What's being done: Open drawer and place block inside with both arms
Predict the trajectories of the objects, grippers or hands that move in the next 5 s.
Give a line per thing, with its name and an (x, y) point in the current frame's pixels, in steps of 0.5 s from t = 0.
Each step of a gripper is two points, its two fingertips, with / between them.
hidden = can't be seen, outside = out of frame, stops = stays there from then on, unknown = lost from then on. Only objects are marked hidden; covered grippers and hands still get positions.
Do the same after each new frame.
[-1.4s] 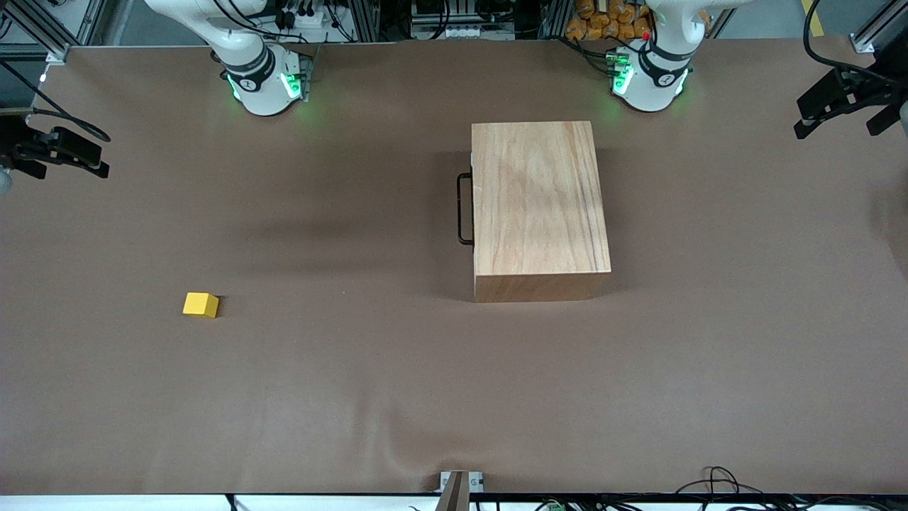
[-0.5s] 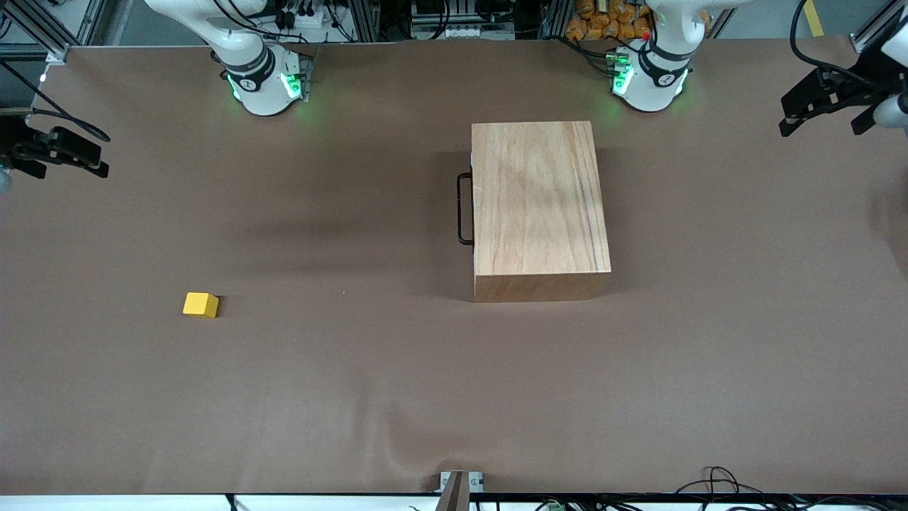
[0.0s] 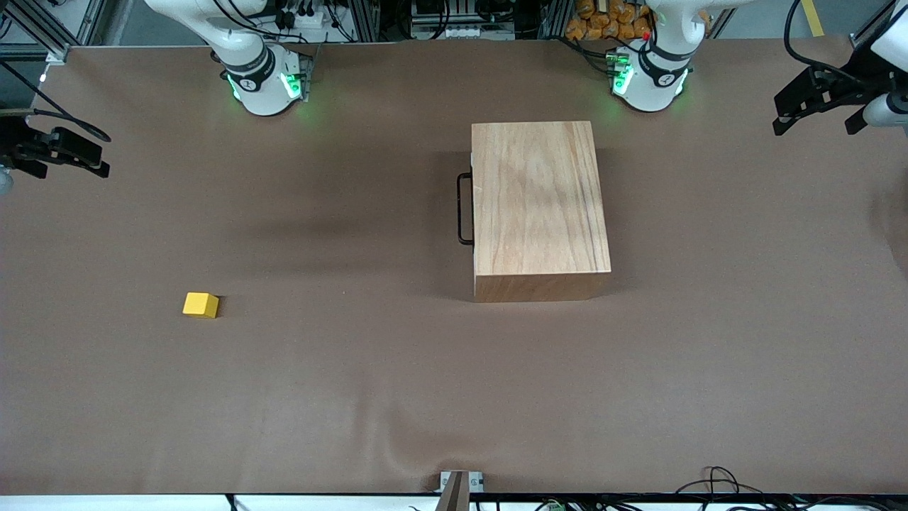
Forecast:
robot's left gripper: (778, 130)/(845, 128) (739, 147)/(805, 151) (647, 184)/(709, 191) (540, 195)/(598, 199) (455, 203)/(506, 207) (414, 211)/(460, 211) (399, 208)/(442, 203) (400, 213)/(440, 205) (403, 215)/(441, 208) (419, 210)/(455, 205) (420, 209)/(456, 204)

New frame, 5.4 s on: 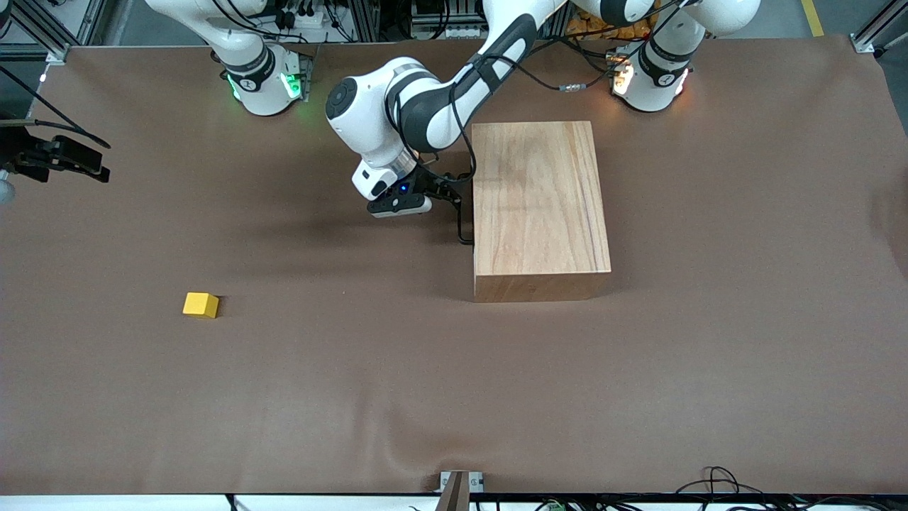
wooden drawer with black handle: (529, 209) (529, 209) (529, 209) (527, 209) (520, 209) (514, 209) (508, 209) (499, 209) (490, 209) (485, 209) (480, 210)
robot's left gripper: (421, 209)/(456, 205) (424, 209)/(459, 205) (429, 209)/(463, 204) (425, 212)/(459, 208) (414, 215)/(449, 212) (408, 214)/(443, 212) (402, 212)/(438, 211) (394, 211)/(429, 211) (384, 210)/(420, 212) (377, 209)/(414, 212) (373, 211)/(410, 214)

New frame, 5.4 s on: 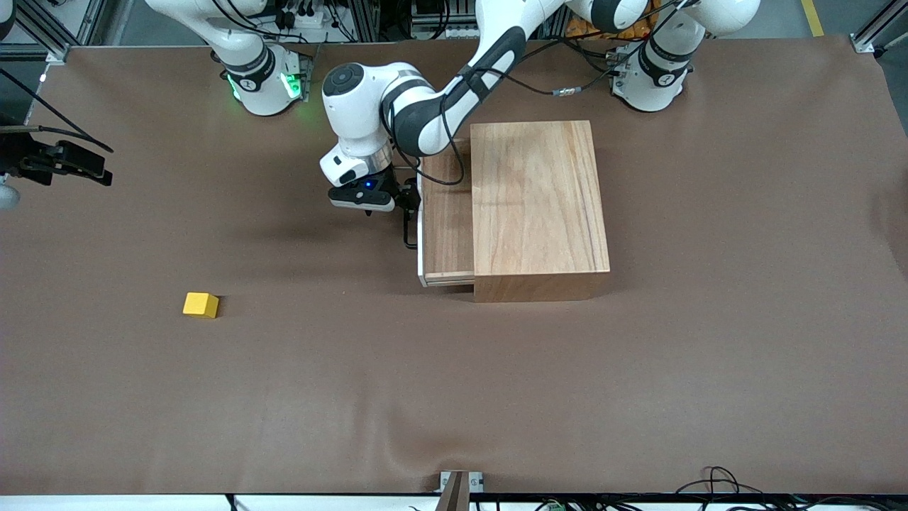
wooden drawer with black handle: (477, 210) (463, 210) stops
robot's left gripper: (369, 212)/(406, 216) (355, 208)/(393, 215) (353, 208)/(391, 214) (341, 183)/(382, 190) (382, 149)/(430, 151) (476, 152)/(534, 153) (613, 156)/(681, 156) (732, 162)/(801, 159) (796, 142)/(863, 137) (789, 136)/(854, 132) (781, 153)/(845, 149)
robot's right gripper: (52, 179)/(108, 180) (46, 179)/(101, 180) (44, 183)/(98, 184) (44, 183)/(98, 184) (49, 188)/(102, 189) (54, 194)/(107, 195) (63, 224)/(111, 224) (71, 244)/(117, 244) (99, 280)/(141, 280) (127, 306)/(167, 305) (160, 314)/(198, 312)

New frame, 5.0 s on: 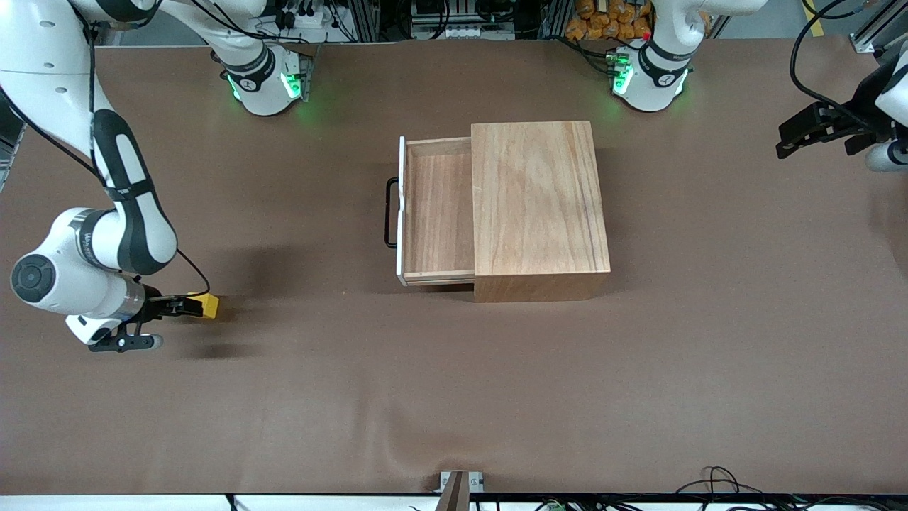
yellow block: (201, 305) (201, 305) (196, 304) (192, 303) (217, 269) (334, 223) (418, 191) (427, 216) (432, 229) stops
robot's left gripper: (782, 154)/(845, 150) (788, 169)/(854, 165) (781, 172)/(847, 169) (783, 171)/(847, 166) (789, 165)/(854, 160) (791, 165)/(856, 160) (797, 164)/(862, 158) (796, 158)/(863, 152) (799, 161)/(866, 155) stops
robot's right gripper: (161, 315)/(199, 312) (179, 309)/(213, 306) (193, 304)/(214, 303) (182, 302)/(204, 300) (210, 268)/(233, 263) (330, 217)/(357, 216) (407, 196)/(433, 192) (416, 220)/(440, 218) (421, 227)/(445, 225) (414, 227)/(454, 223) (391, 209)/(435, 205)

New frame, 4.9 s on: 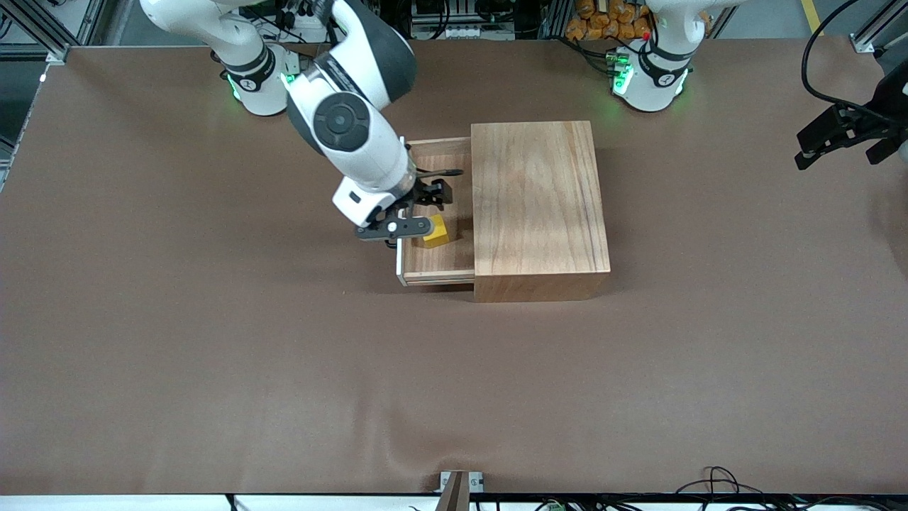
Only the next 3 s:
robot's right gripper: (397, 210)/(440, 206) (312, 238)/(358, 234) (188, 244)/(235, 239) (99, 191)/(154, 187) (63, 167)/(121, 163) (57, 166)/(116, 162) (50, 165)/(108, 162)

